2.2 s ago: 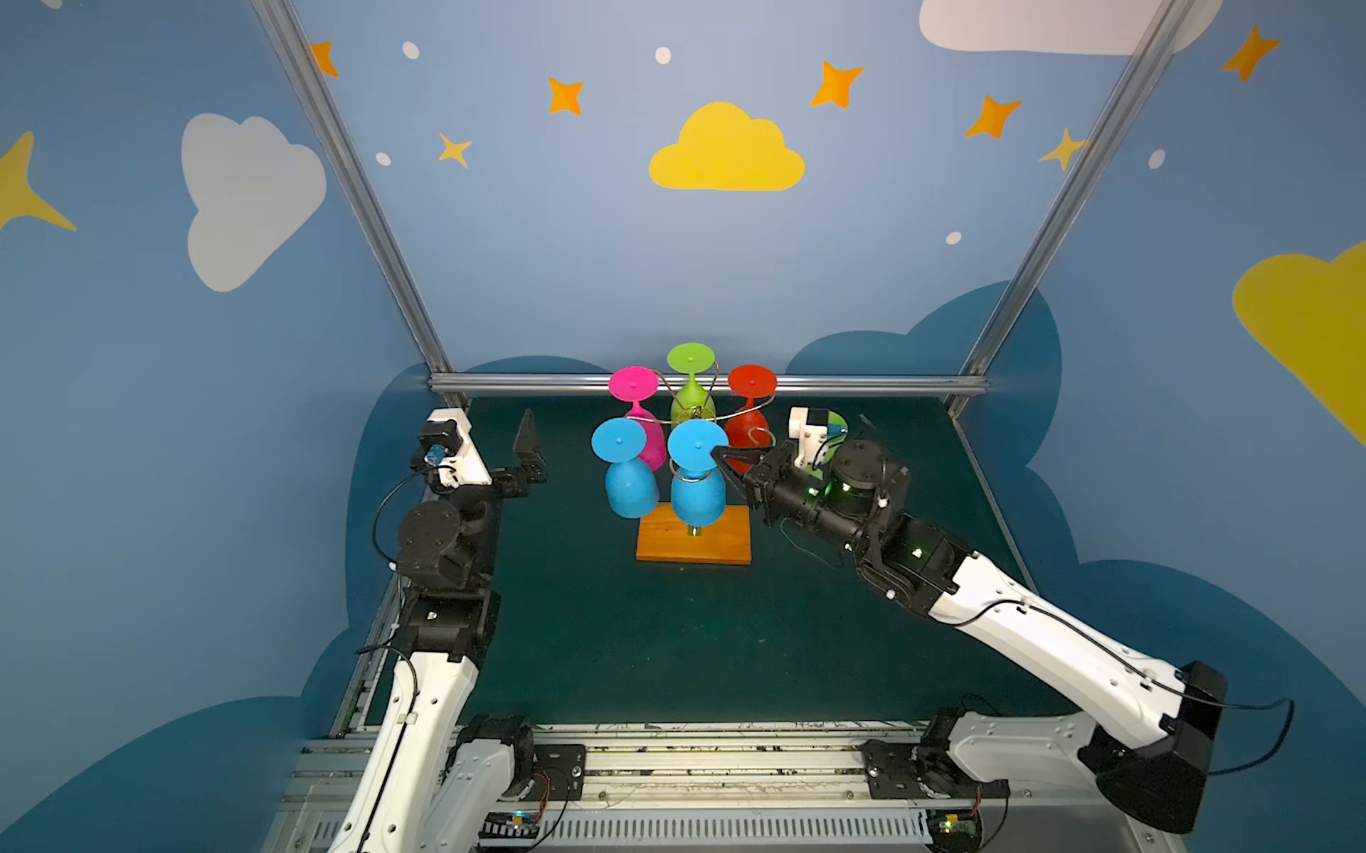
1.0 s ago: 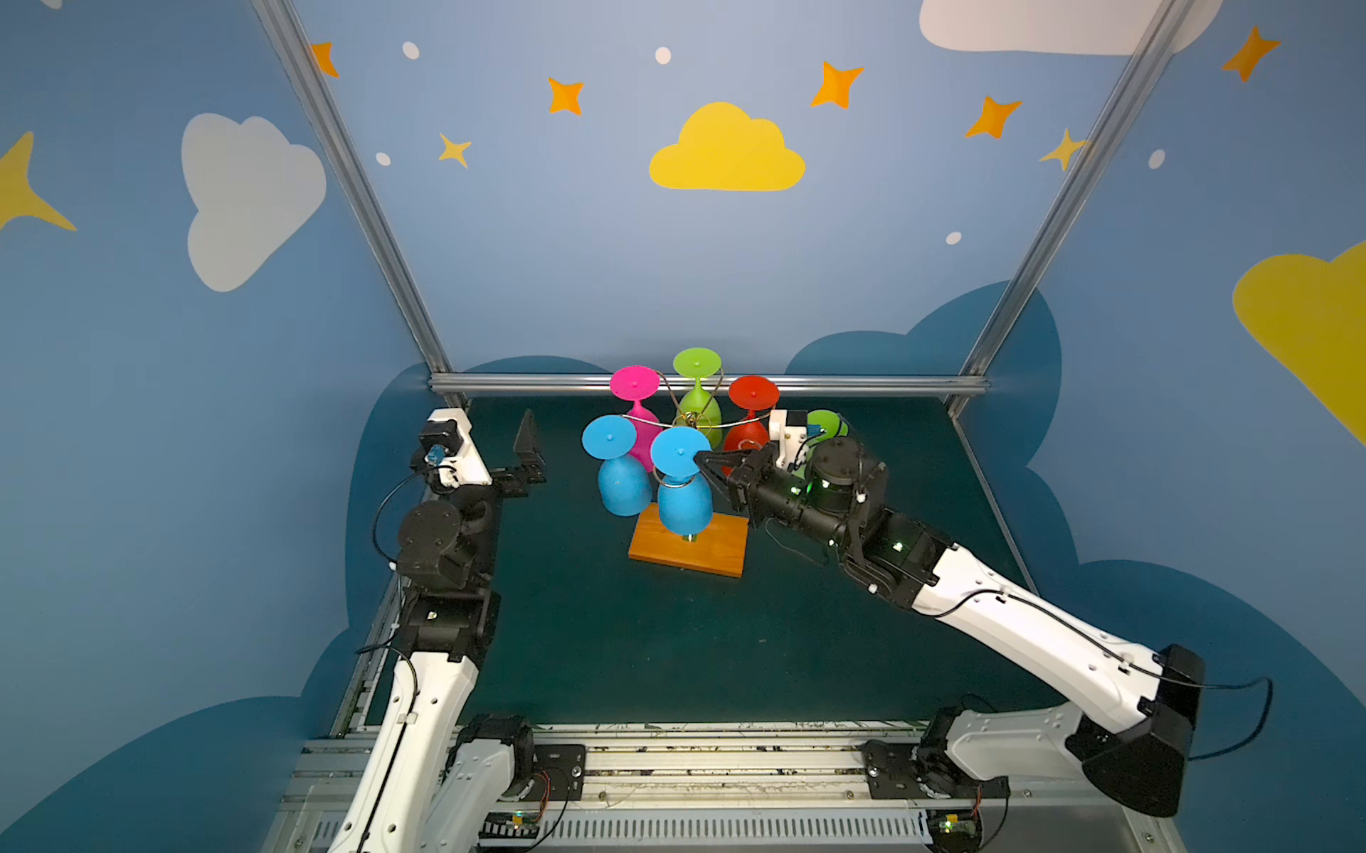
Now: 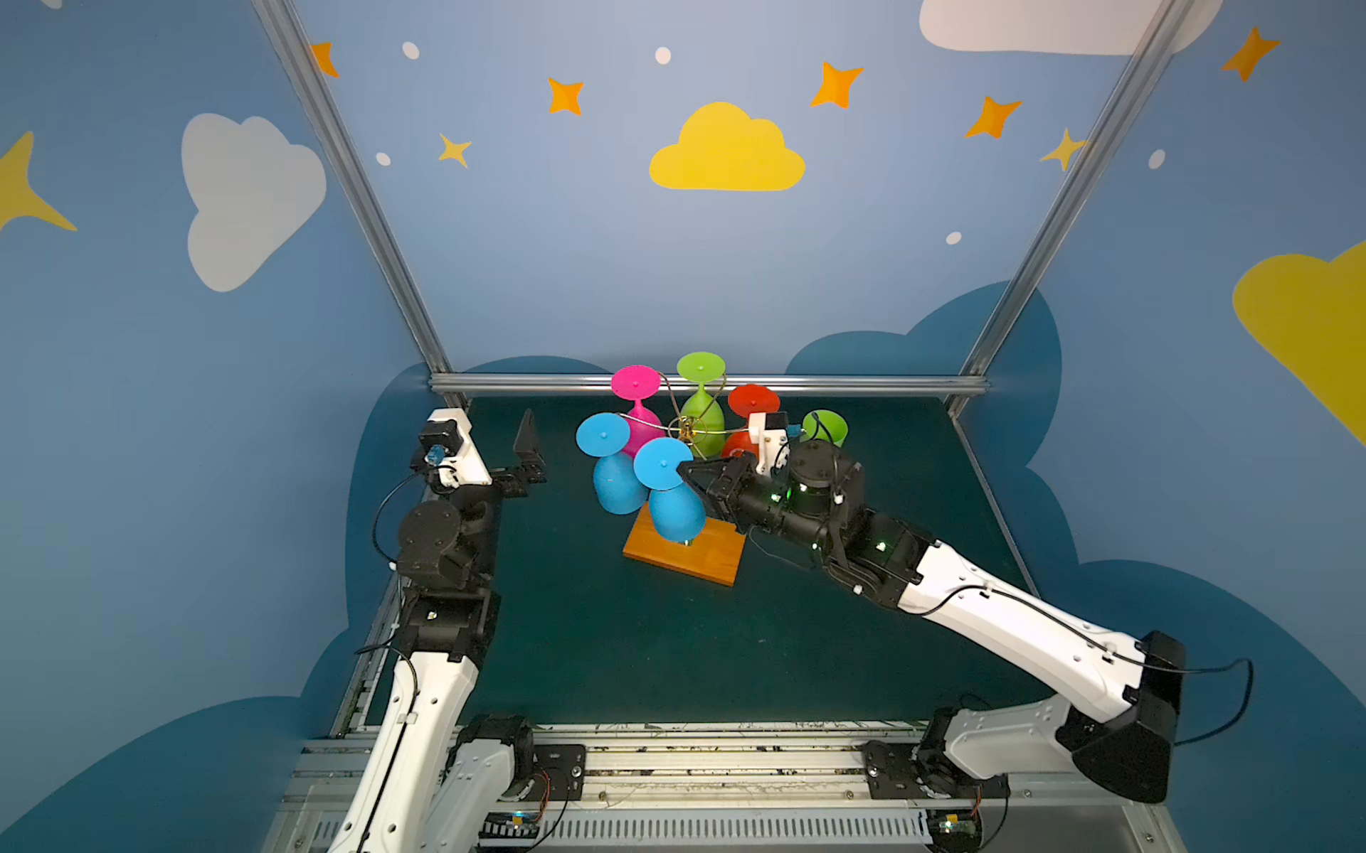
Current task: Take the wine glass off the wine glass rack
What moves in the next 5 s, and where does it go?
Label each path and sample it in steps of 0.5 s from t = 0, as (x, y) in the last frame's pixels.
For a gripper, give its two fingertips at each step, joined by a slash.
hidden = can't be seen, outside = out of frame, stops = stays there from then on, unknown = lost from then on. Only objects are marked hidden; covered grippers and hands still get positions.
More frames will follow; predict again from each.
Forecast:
left gripper: (461, 409)/(529, 409) (461, 409)/(529, 409) (461, 409)/(529, 409) (461, 409)/(529, 409) (461, 409)/(529, 409) (461, 409)/(529, 409) (461, 409)/(529, 409) (461, 409)/(529, 409) (461, 409)/(529, 409) (448, 422)/(522, 420) (441, 444)/(520, 444)
right gripper: (677, 469)/(681, 465) (672, 471)/(677, 466) (668, 472)/(673, 467) (663, 474)/(667, 468) (655, 476)/(660, 469) (649, 471)/(653, 465) (657, 458)/(662, 454) (660, 462)/(665, 457) stops

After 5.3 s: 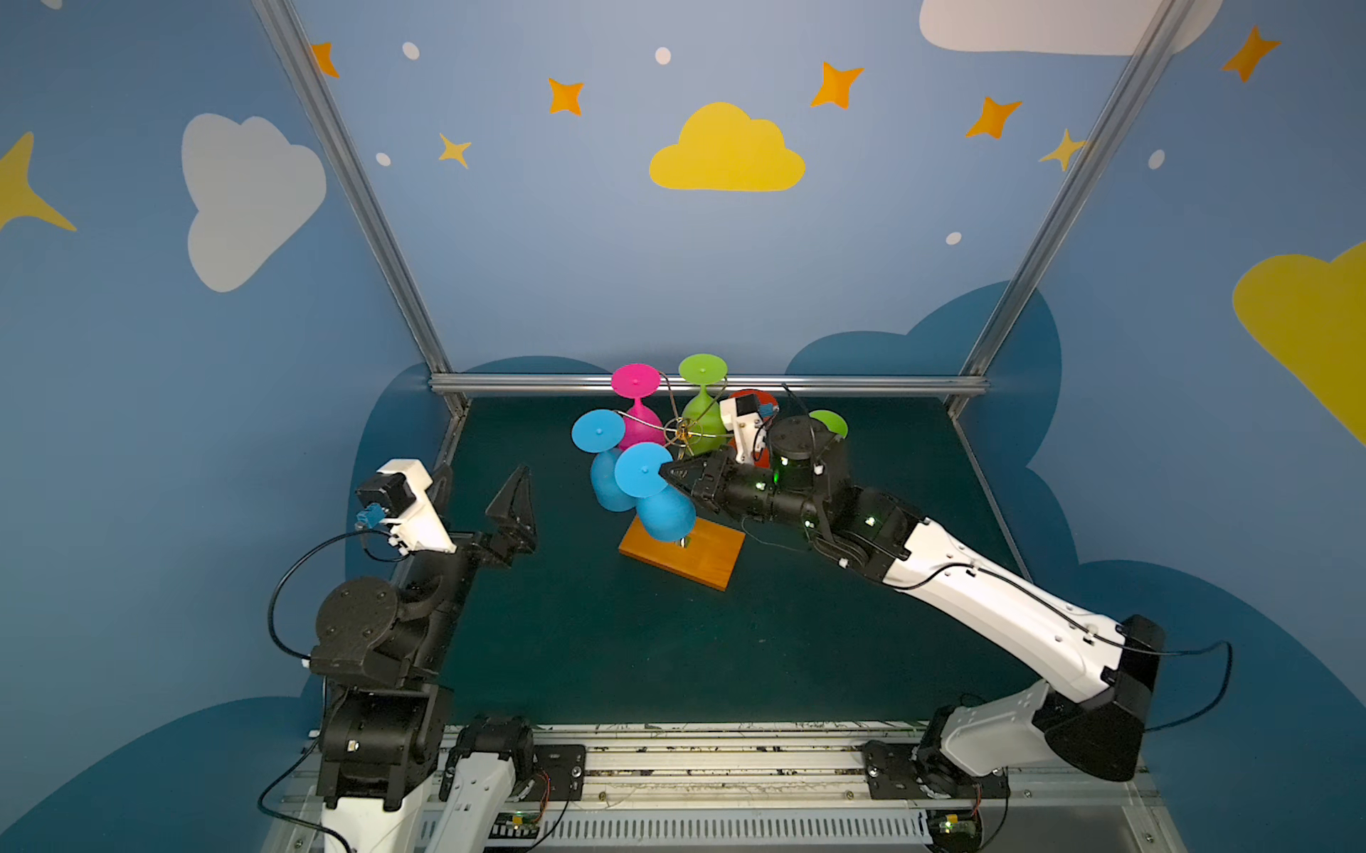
left gripper: (446, 465)/(525, 467) (497, 477)/(555, 479) (595, 494)/(601, 504) (614, 508)/(618, 514) (620, 497)/(625, 504) (627, 486)/(631, 494) (634, 480)/(636, 488) (633, 479)/(635, 485) (632, 478)/(634, 483) stops
right gripper: (657, 471)/(662, 465) (673, 478)/(677, 472) (672, 481)/(677, 474) (664, 484)/(668, 478) (663, 482)/(667, 477) (662, 480)/(666, 476) (662, 480)/(666, 476) (663, 478)/(668, 472) (664, 476)/(670, 468) (695, 482)/(701, 467) (765, 510)/(770, 499)

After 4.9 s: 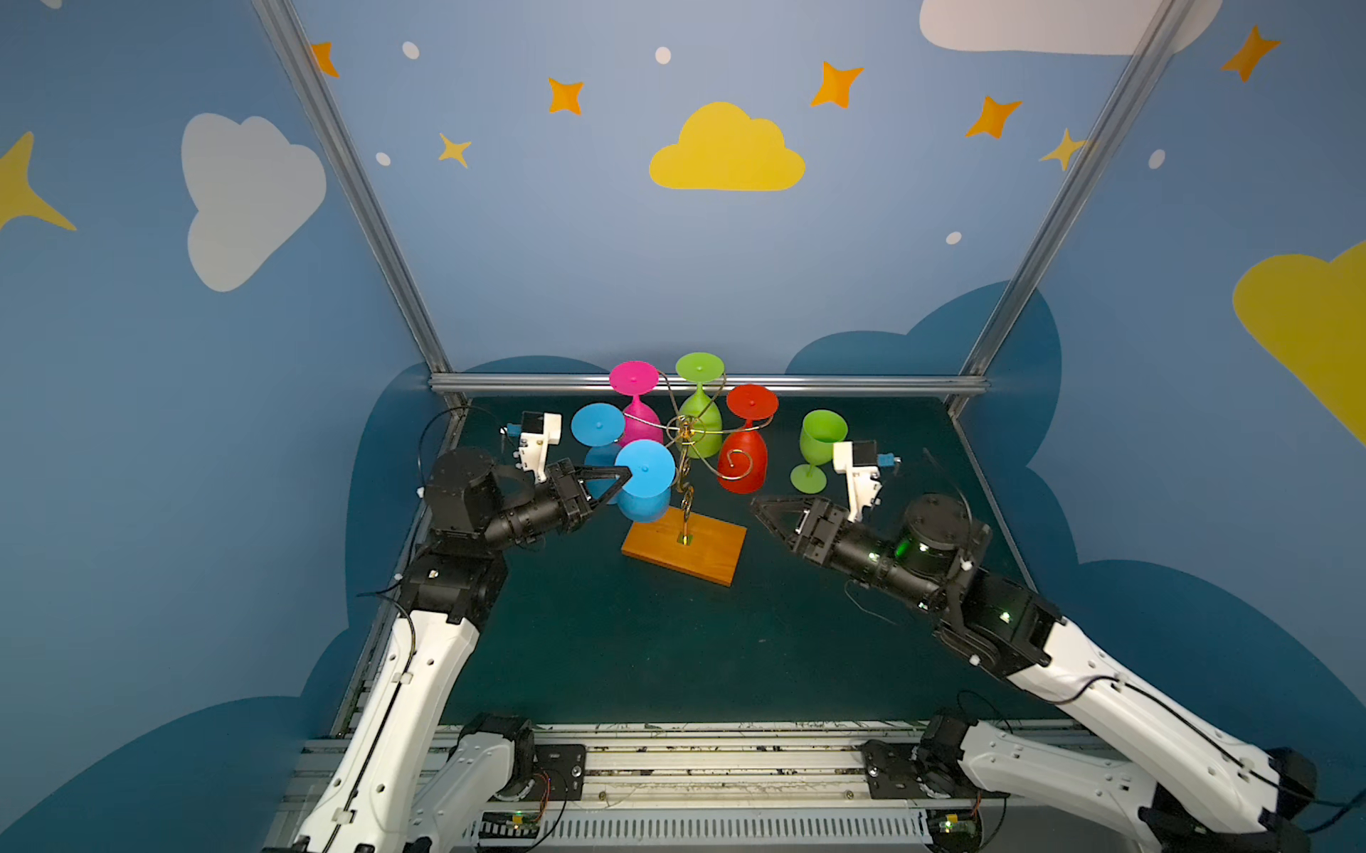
blue wine glass: (642, 482) (645, 480) (653, 471) (657, 469) (662, 473) (664, 473) (680, 491) (685, 501) (679, 504) (672, 508) (677, 520)
left gripper: (630, 469)/(632, 473) (632, 465)/(634, 469) (643, 455)/(645, 459) (655, 450)/(657, 456) (664, 454)/(666, 458) (660, 458)/(662, 465) (672, 476)/(674, 483) (677, 486)/(679, 493) (661, 492)/(663, 499) (645, 497)/(647, 505) (645, 510)/(645, 518)
right gripper: (751, 505)/(756, 495) (822, 527)/(828, 518) (843, 535)/(851, 526) (858, 540)/(864, 531) (862, 540)/(867, 531) (862, 540)/(867, 531) (864, 541)/(868, 533) (867, 544)/(871, 535) (824, 537)/(842, 516) (781, 531)/(813, 497) (747, 548)/(768, 488)

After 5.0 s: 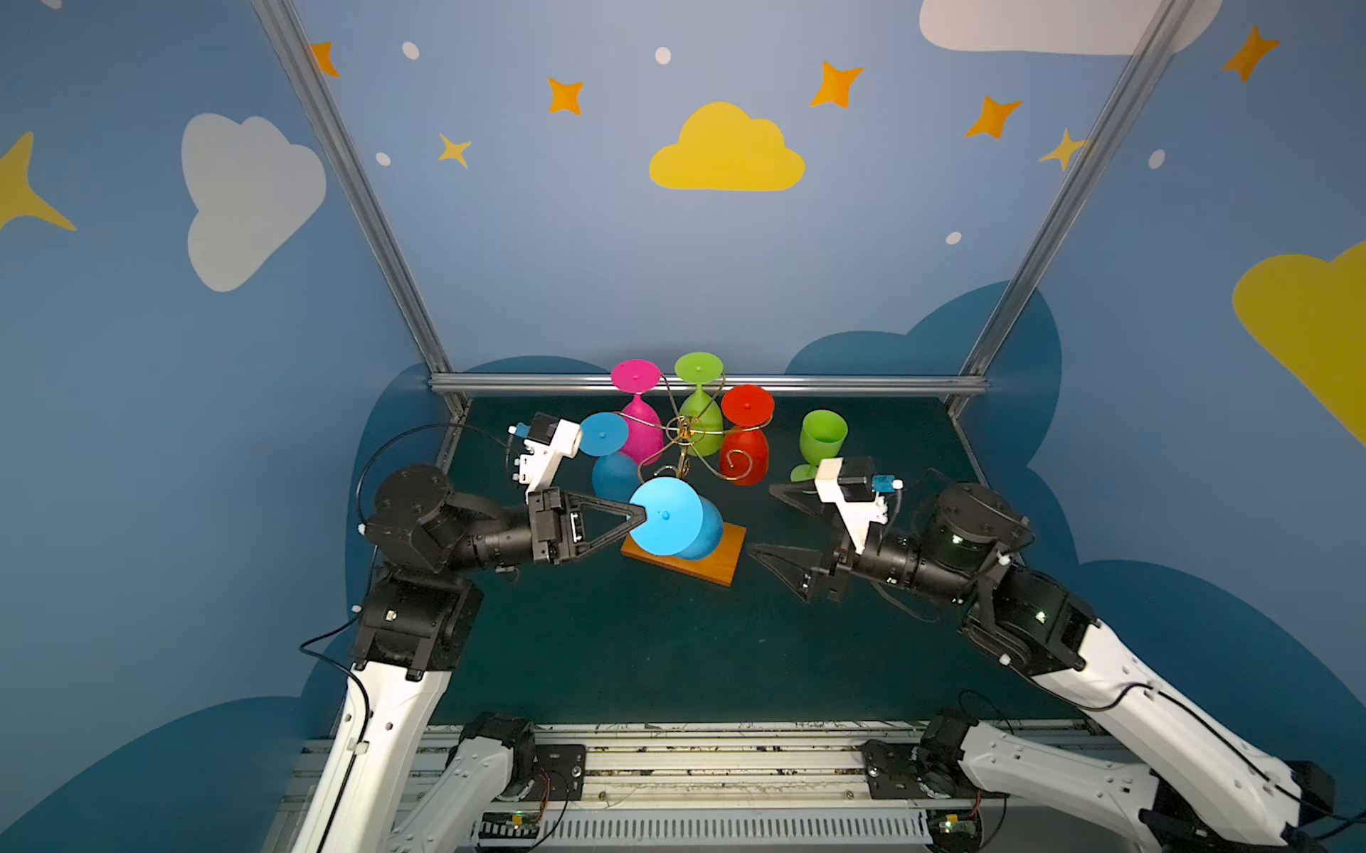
blue wine glass: (677, 520) (679, 512) (681, 505) (703, 488) (749, 476) (757, 481) (729, 495) (718, 499) (713, 486) (704, 468) (705, 465)
left gripper: (645, 510)/(645, 518) (645, 503)/(645, 512) (645, 495)/(647, 503) (635, 474)/(639, 484) (616, 447)/(635, 474) (621, 427)/(646, 473) (653, 424)/(659, 463) (670, 425)/(667, 446) (651, 425)/(652, 434) (627, 422)/(631, 429) (621, 420)/(631, 430)
right gripper: (747, 548)/(768, 488) (687, 550)/(715, 486) (664, 546)/(694, 484) (681, 529)/(710, 485) (725, 511)/(750, 483) (735, 510)/(762, 486) (706, 522)/(734, 495) (695, 522)/(724, 494) (739, 516)/(767, 482) (782, 507)/(806, 468) (751, 486)/(763, 454)

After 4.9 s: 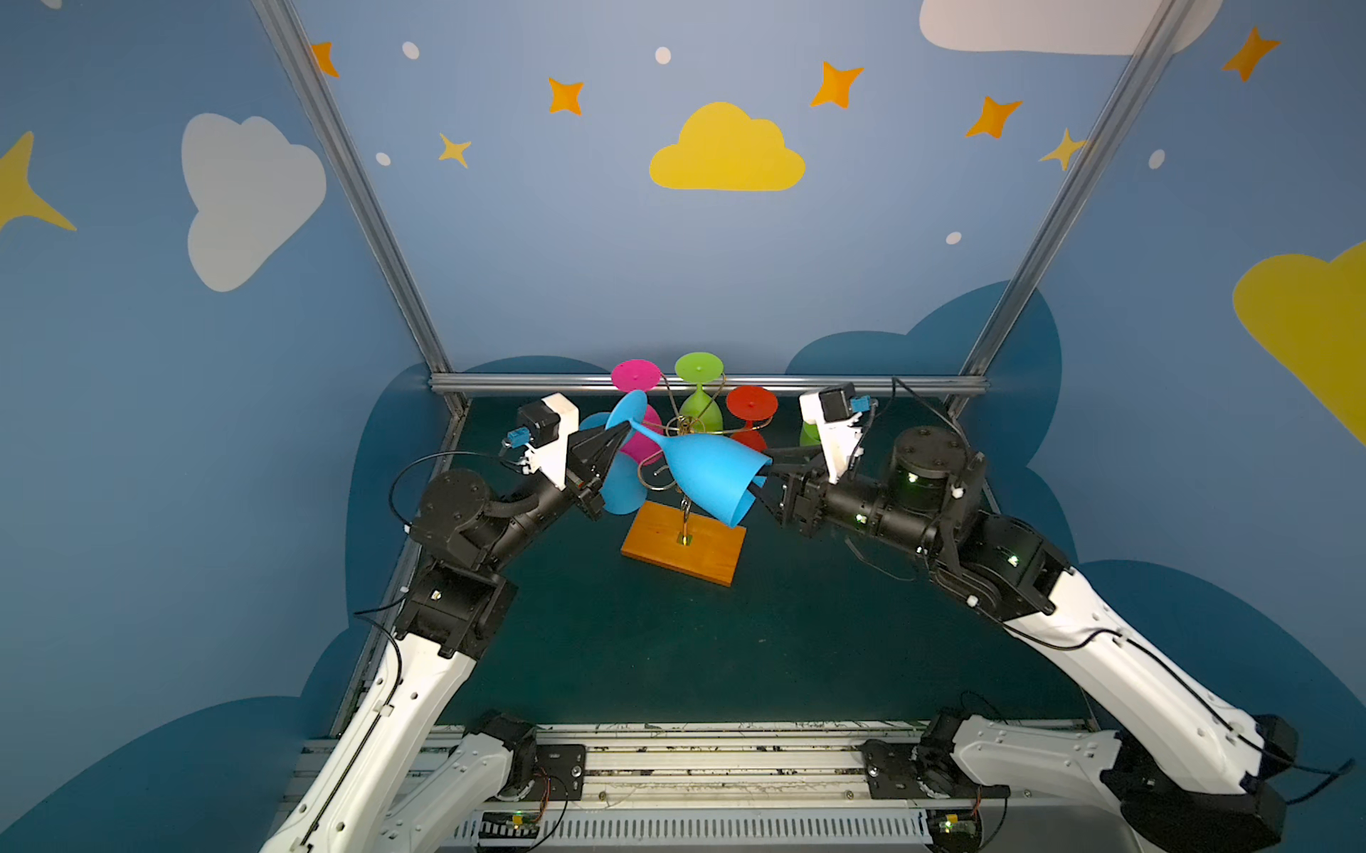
blue wine glass: (704, 467) (710, 455) (747, 455) (834, 473) (920, 490) (899, 476) (882, 460) stops
left gripper: (625, 422)/(630, 429) (604, 410)/(635, 434) (568, 410)/(619, 439) (512, 428)/(572, 442) (455, 446)/(525, 446) (451, 449)/(520, 448) (448, 452)/(516, 450) (448, 450)/(516, 448) (448, 450)/(516, 448) (464, 446)/(526, 447) (510, 446)/(544, 447)
right gripper: (749, 488)/(762, 454) (757, 475)/(769, 452) (792, 473)/(801, 456) (867, 489)/(873, 470) (941, 505)/(946, 484) (916, 476)/(922, 460) (895, 448)/(901, 437) (890, 446)/(896, 435) (893, 437)/(901, 424) (910, 456)/(921, 443) (898, 506)/(907, 492)

